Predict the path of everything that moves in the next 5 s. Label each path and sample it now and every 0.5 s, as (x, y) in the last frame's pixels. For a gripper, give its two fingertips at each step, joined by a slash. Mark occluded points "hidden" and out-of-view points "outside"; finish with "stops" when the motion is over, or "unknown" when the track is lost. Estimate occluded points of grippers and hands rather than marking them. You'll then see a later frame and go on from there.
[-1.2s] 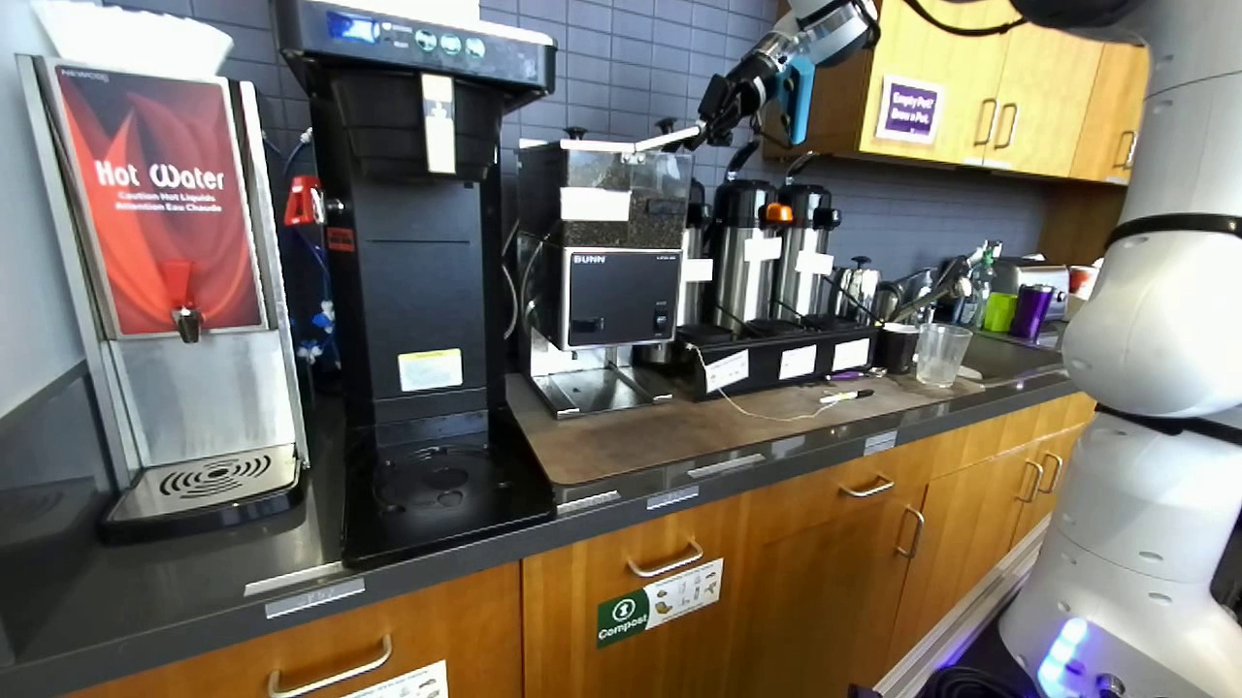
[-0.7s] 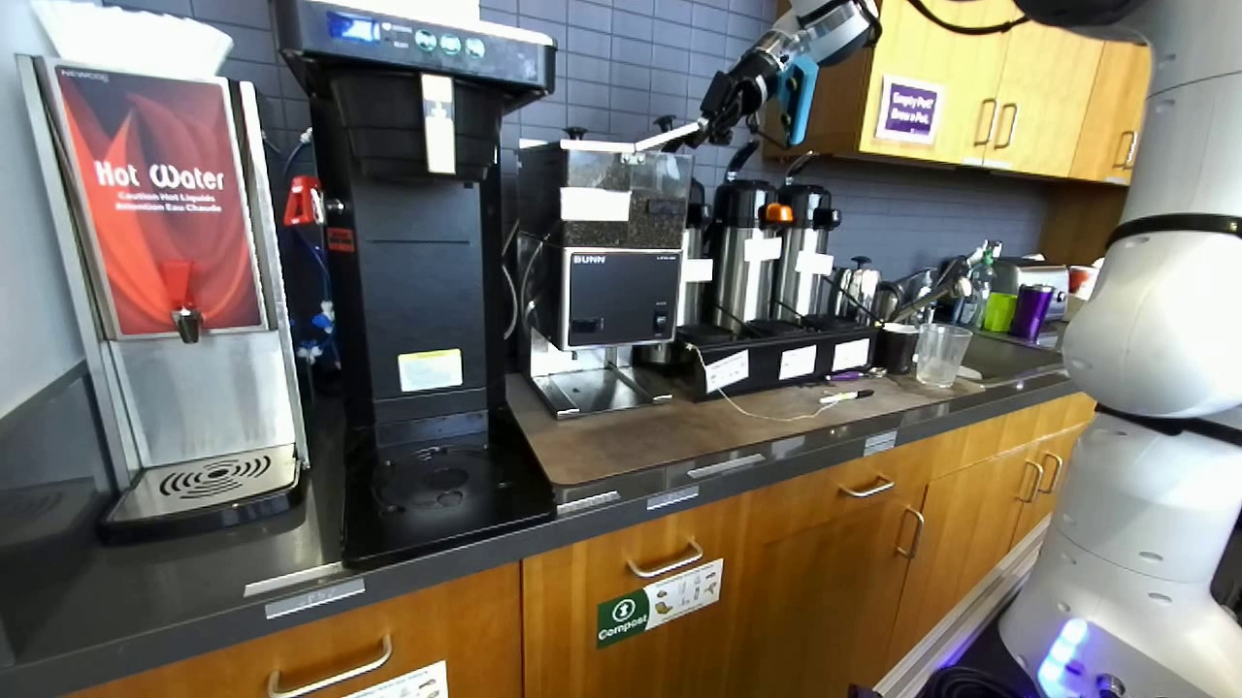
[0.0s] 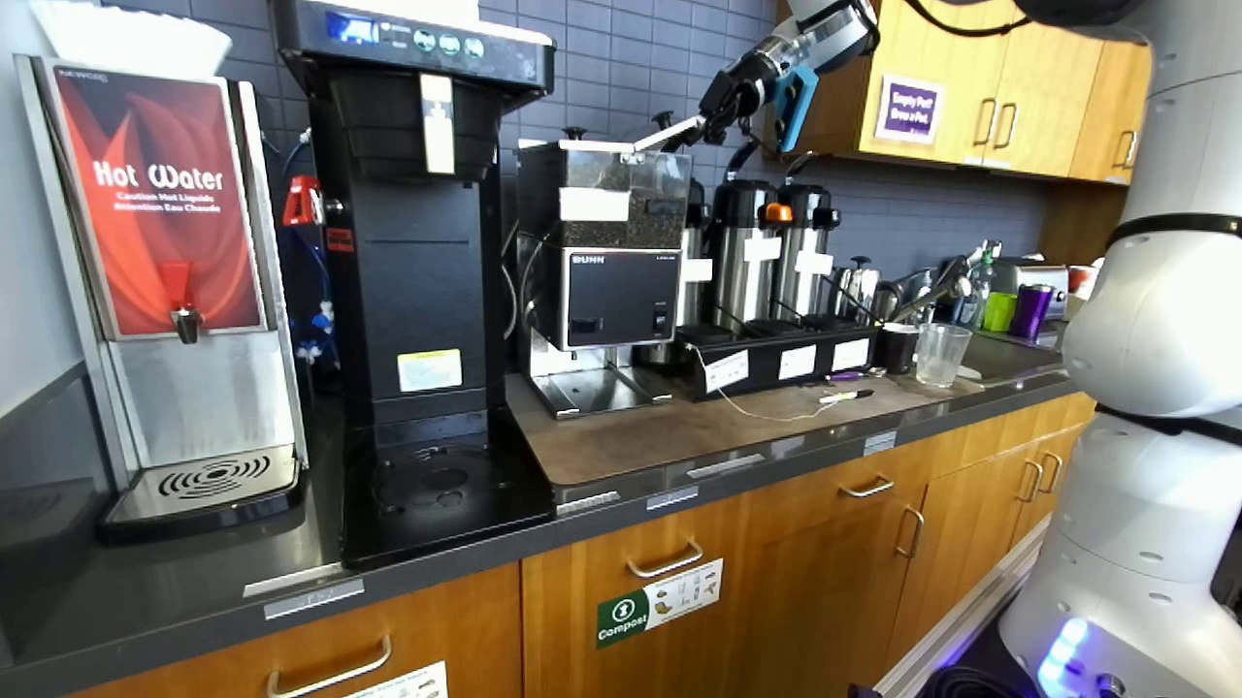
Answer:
coffee grinder hopper lid with black knob: (666, 134) (664, 132) (661, 132) (657, 133) (652, 135) stops
gripper: (684, 142)/(684, 142) (682, 141)/(682, 141) (679, 139)/(679, 139) (679, 151)/(679, 150) (673, 150)/(673, 150) (666, 148)/(666, 147) (657, 140)/(657, 140) (663, 130)/(664, 130) (667, 114)/(667, 114) (693, 173)/(693, 173) (731, 225)/(732, 225)

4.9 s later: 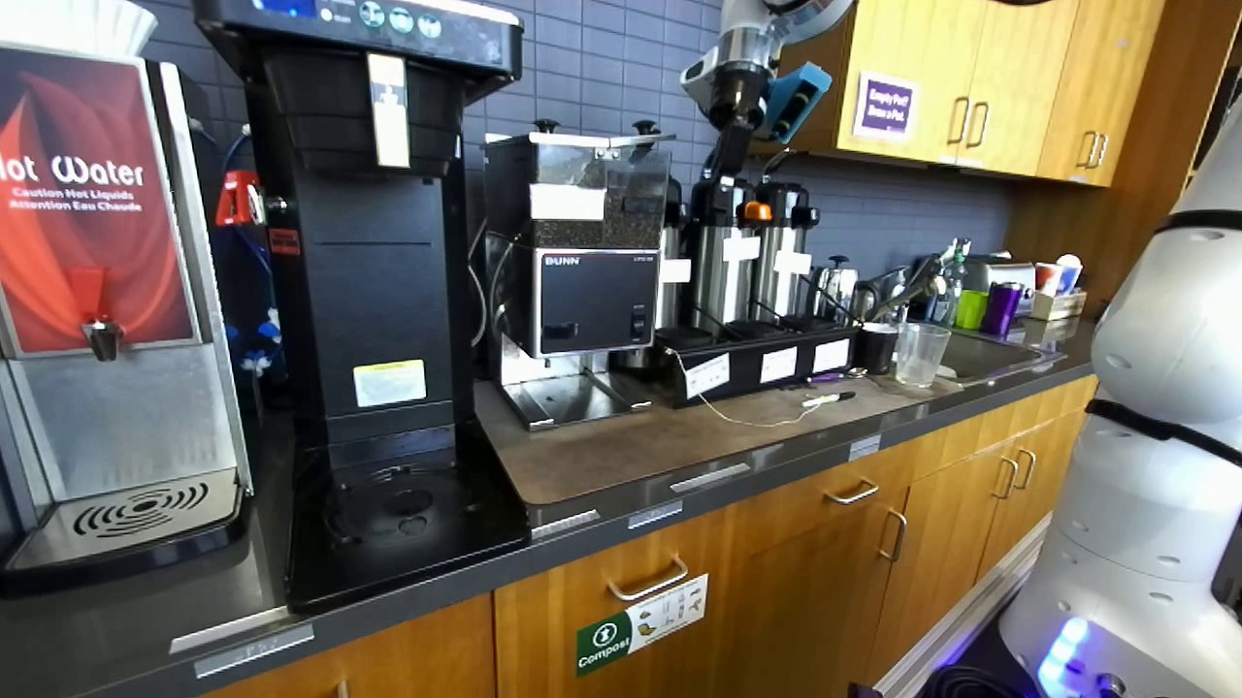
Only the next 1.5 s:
gripper: (719, 215)/(719, 214) (775, 249)/(775, 249) (801, 292)/(801, 292) (824, 312)/(814, 311)

